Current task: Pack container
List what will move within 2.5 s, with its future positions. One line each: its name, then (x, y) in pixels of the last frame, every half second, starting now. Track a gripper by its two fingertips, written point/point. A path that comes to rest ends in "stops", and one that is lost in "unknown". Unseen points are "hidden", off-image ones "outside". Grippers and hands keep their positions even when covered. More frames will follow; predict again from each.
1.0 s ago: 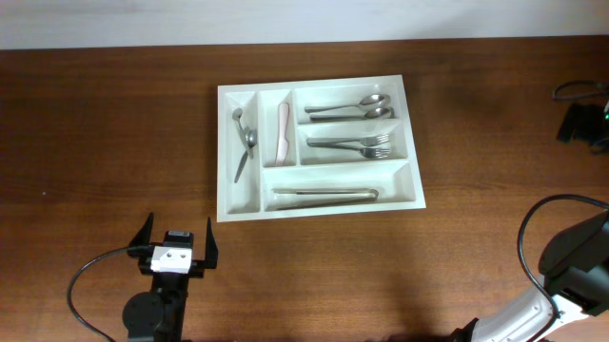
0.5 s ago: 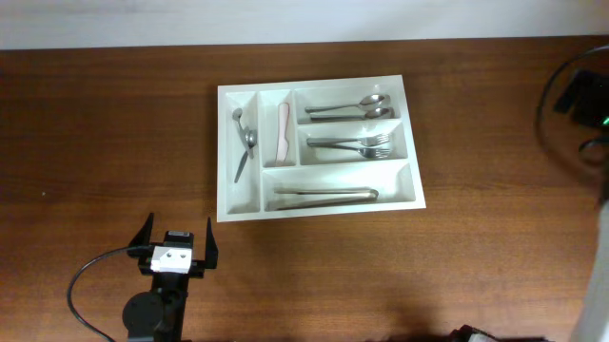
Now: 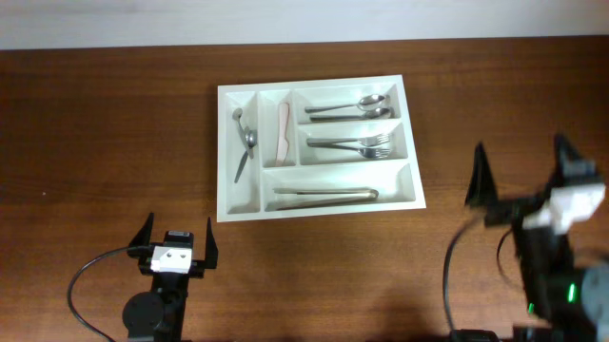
robot's right gripper: (480, 142)/(552, 133) (464, 207)/(538, 194) (437, 200)/(498, 190) (425, 205)/(479, 196) (419, 213)/(470, 204) (419, 213)/(470, 204)

